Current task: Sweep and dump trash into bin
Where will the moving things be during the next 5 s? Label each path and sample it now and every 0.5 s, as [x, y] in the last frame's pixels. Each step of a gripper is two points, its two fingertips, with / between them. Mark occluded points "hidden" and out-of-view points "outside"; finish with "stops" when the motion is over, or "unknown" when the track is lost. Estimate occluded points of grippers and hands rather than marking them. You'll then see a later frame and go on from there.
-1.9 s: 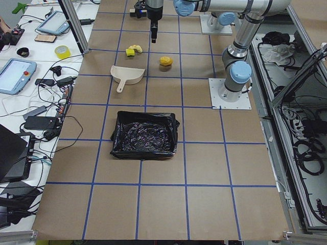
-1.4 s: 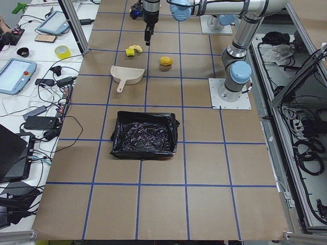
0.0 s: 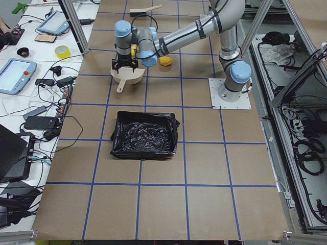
beige hand brush with black bristles: [142, 12] [142, 12] [142, 12] [141, 11] [141, 9] [140, 10] [137, 19] [135, 28] hidden hidden hidden
robot's left gripper: [119, 73]/[133, 72] [119, 81]/[132, 80] [121, 83]/[134, 82] [120, 85]/[133, 84] [121, 85]/[132, 85] [124, 85]/[130, 84] [126, 84]/[128, 84] stops
robot's right gripper: outside [152, 7]/[151, 1] [154, 12]/[153, 7] [154, 13]/[154, 10] [154, 11]/[154, 9] [152, 12]/[152, 10] [150, 21]/[150, 19] [148, 31]/[148, 29] [146, 40]/[146, 38] [146, 47]/[146, 45] [143, 55]/[144, 53]

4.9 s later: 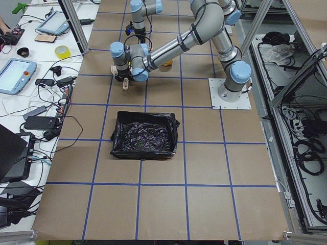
beige dustpan: [127, 74] [127, 74] [127, 74] [128, 74] [128, 74] [128, 74] [128, 74] [129, 74] [131, 74] [139, 75] [150, 77]
beige hand brush with black bristles: hidden hidden hidden hidden hidden hidden hidden hidden [135, 38] [142, 39] [152, 39]
robot's left gripper: [127, 83]/[129, 83] [127, 83]/[129, 83] [127, 83]/[129, 82] [127, 82]/[129, 82] [129, 83]/[130, 83] [129, 84]/[130, 83] [129, 83]/[130, 83] [129, 83]/[130, 83] [129, 83]/[130, 83] [137, 87]/[138, 87] [151, 87]/[153, 87]
robot's right gripper: [144, 53]/[144, 51] [140, 62]/[141, 60] [140, 62]/[141, 60] [142, 53]/[143, 51] [153, 54]/[153, 52] [156, 59]/[157, 57] [150, 63]/[152, 61] [147, 63]/[149, 62] [148, 50]/[150, 48] [154, 40]/[155, 37] [168, 43]/[168, 41]

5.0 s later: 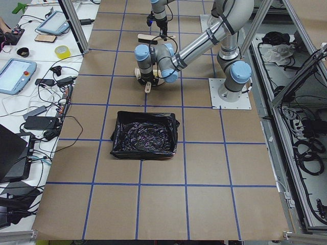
beige dustpan: [151, 77] [155, 77] [158, 77] [158, 77] [158, 77] [156, 77] [153, 77] [151, 78] [144, 77] [144, 95] [147, 123]
beige hand brush with black bristles: [152, 39] [159, 48] [163, 54] [161, 58] [160, 62] [155, 51] [149, 36] [144, 21] [140, 10] [138, 6] [138, 6]
yellow and green sponge: hidden hidden hidden hidden hidden hidden hidden hidden [140, 81] [144, 97] [150, 123]
round orange bread roll: hidden hidden [166, 63] [166, 67] [166, 72] [164, 73] [162, 74] [159, 74] hidden hidden hidden
robot's left gripper: [152, 87]/[153, 87] [158, 87]/[159, 87] [158, 87]/[159, 87] [158, 87]/[159, 87] [157, 87]/[158, 87] [156, 87]/[157, 87] [155, 88]/[156, 88] [154, 90]/[155, 90] [148, 89]/[150, 88] [152, 107]/[154, 106] [164, 134]/[166, 132]
robot's right gripper: [168, 43]/[169, 41] [176, 52]/[177, 49] [179, 59]/[179, 57] [175, 67]/[176, 65] [173, 72]/[175, 70] [172, 64]/[173, 62] [167, 48]/[169, 46] [159, 27]/[159, 25] [153, 11]/[154, 9] [152, 7]/[152, 5] [151, 8]/[151, 6]

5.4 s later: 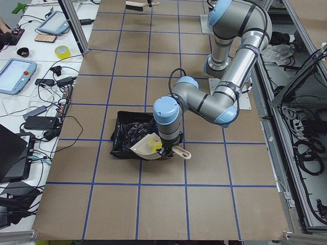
beige dustpan: [151, 147] [154, 142] [155, 137] [152, 132] [148, 127] [146, 123] [145, 119] [144, 115] [144, 113] [148, 119] [152, 124]
yellow and green sponge: [155, 145] [151, 138] [148, 133] [149, 132] [150, 131] [149, 128] [146, 122] [143, 115] [142, 111] [147, 119] [153, 126]
robot's left gripper: [171, 152]/[172, 150] [166, 149]/[167, 148] [163, 144]/[165, 143] [154, 135]/[156, 134] [150, 129]/[152, 129] [151, 126]/[153, 126] [153, 137]/[155, 137] [158, 144]/[160, 143] [159, 136]/[160, 135] [158, 133]/[160, 132] [169, 145]/[170, 144]
robot's right gripper: [151, 9]/[151, 7] [151, 10]/[151, 8] [151, 11]/[151, 10] [151, 13]/[151, 11] [151, 14]/[151, 12] [151, 14]/[151, 11] [150, 12]/[150, 7] outside outside outside [155, 0]/outside

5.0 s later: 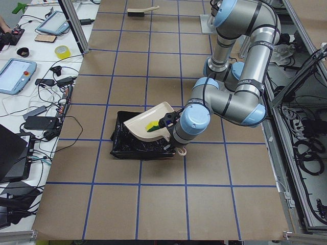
beige dustpan: [152, 125] [153, 128] [153, 131] [151, 129] [142, 111] [133, 93] [126, 78] [125, 70] [126, 70] [128, 74] [129, 76]
yellow and green sponge: [153, 126] [152, 132] [151, 138] [150, 143] [147, 143] [144, 144] stops
robot's left gripper: [169, 146]/[171, 145] [173, 149]/[175, 148] [164, 145]/[166, 144] [156, 135]/[158, 134] [145, 130]/[147, 129] [130, 111]/[132, 111] [121, 91]/[123, 92] [120, 85]/[121, 86] [123, 86]/[125, 86] [125, 88]/[127, 88] [122, 86]/[130, 86]
robot's right gripper: [155, 0]/outside [157, 0]/outside outside outside outside outside outside outside outside stops

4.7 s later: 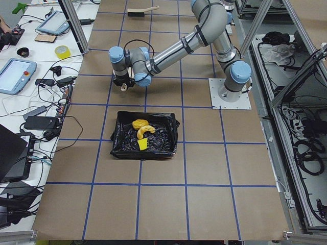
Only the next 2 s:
robot's left gripper: [125, 88]/[129, 88] [120, 83]/[132, 80] [127, 67]/[140, 61] [139, 51]/[147, 42] [150, 44]/[152, 33]

